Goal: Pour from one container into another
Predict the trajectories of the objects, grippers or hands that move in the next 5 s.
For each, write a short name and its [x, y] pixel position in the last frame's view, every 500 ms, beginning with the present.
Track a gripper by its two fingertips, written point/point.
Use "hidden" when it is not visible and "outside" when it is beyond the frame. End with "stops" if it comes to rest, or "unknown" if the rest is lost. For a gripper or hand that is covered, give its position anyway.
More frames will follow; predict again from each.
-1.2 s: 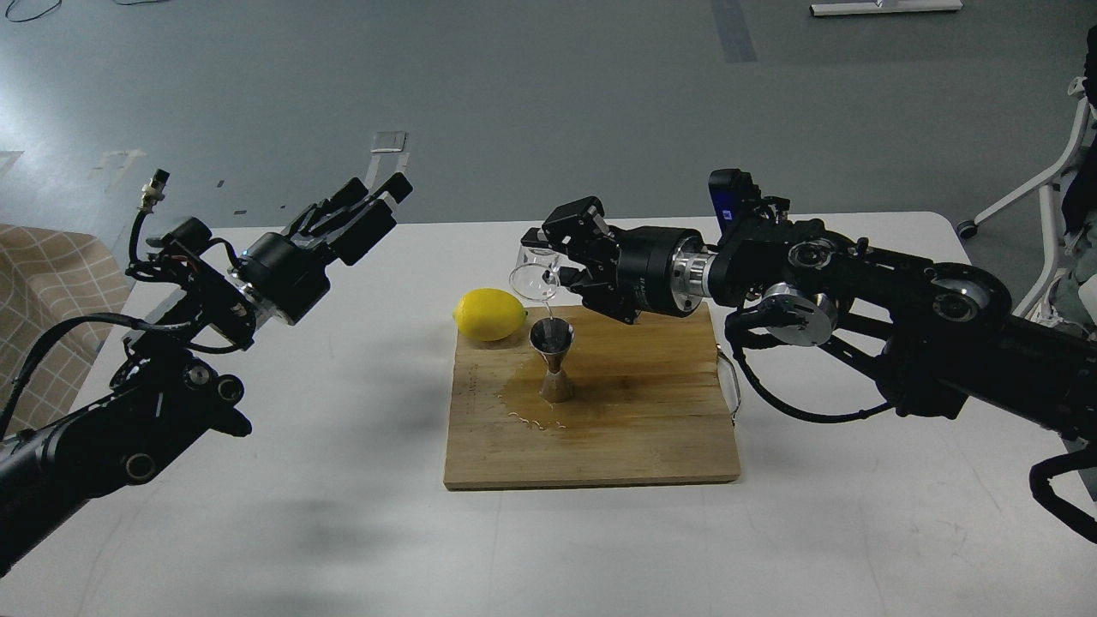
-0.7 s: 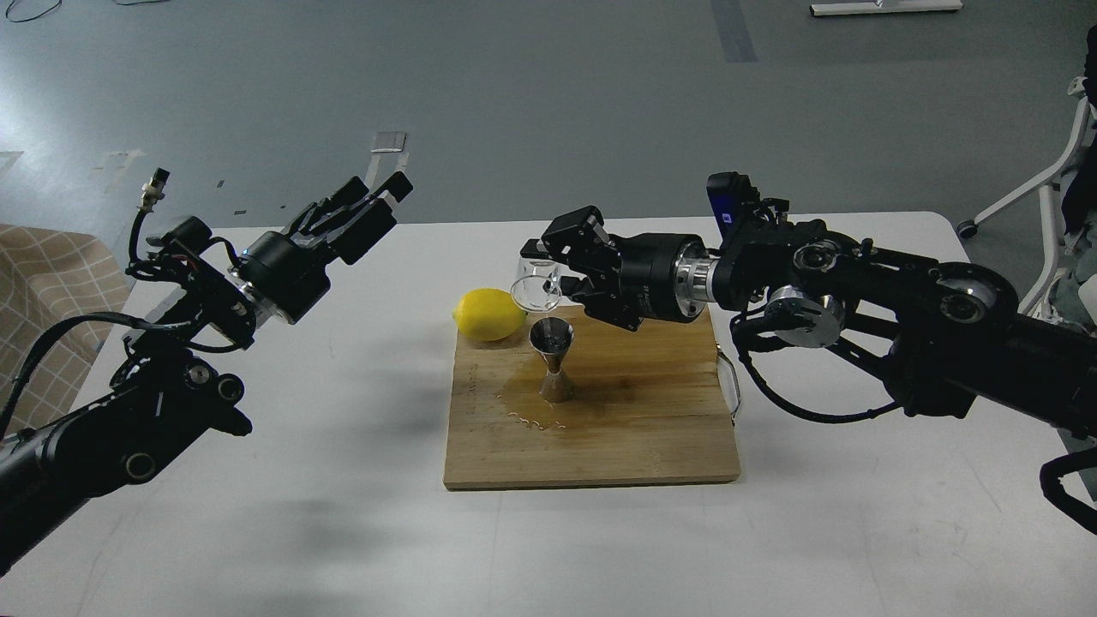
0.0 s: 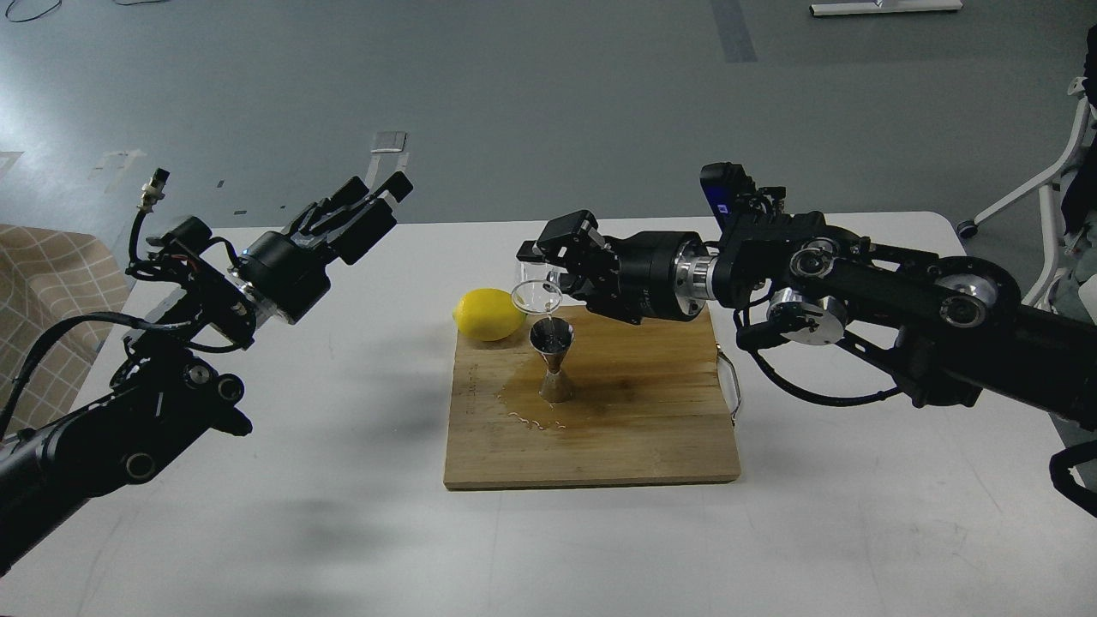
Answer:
small clear glass cup: [538, 286] [538, 282] [538, 278] [536, 276] [535, 274] [539, 264] [569, 224] [637, 157] [781, 159] [905, 232] [914, 299]
robot's right gripper: [528, 263]/[539, 277] [528, 259]/[540, 272] [524, 259]/[536, 272] [521, 260]/[534, 272] [521, 259]/[535, 269] [523, 257]/[536, 267] [559, 204]/[567, 222] [639, 138]/[635, 162] [787, 145]/[773, 165] [919, 230]/[898, 242] [908, 303]/[886, 311]

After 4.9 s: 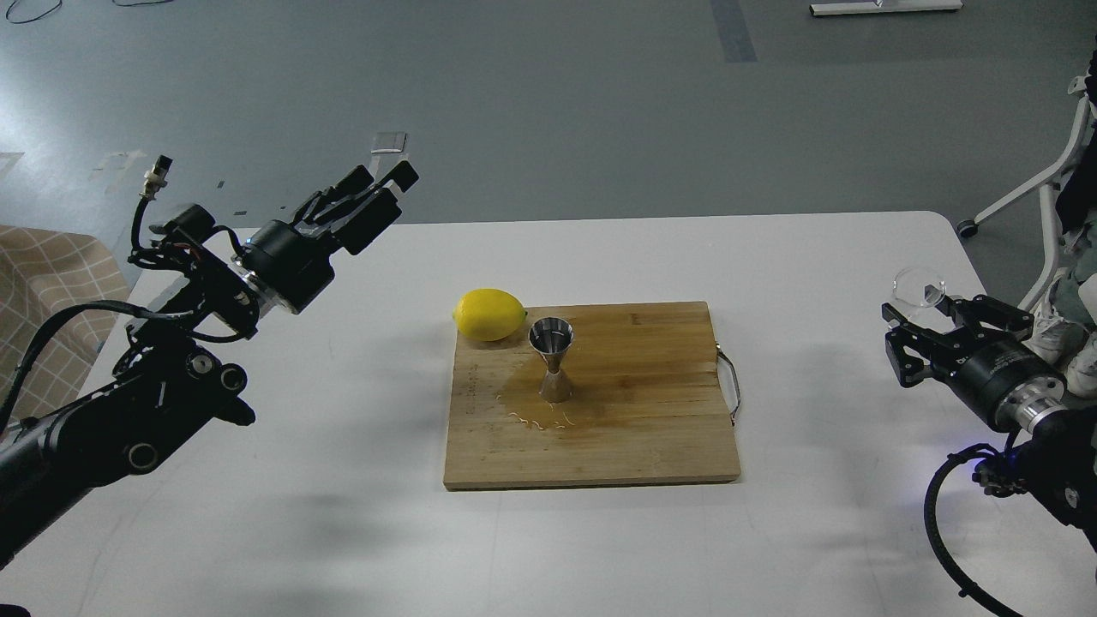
small clear glass cup: [919, 295] [892, 320] [879, 340] [876, 355] [877, 359] stops
robot's right gripper: [917, 296]/[896, 304] [883, 326]/[862, 332] [869, 338]/[848, 343] [872, 357]/[851, 362] [879, 364]/[851, 370] [903, 371]/[843, 384] [908, 365]/[842, 379] [911, 354]/[845, 371] [948, 332]/[878, 353] [956, 264]/[883, 293] [964, 105]/[894, 175]

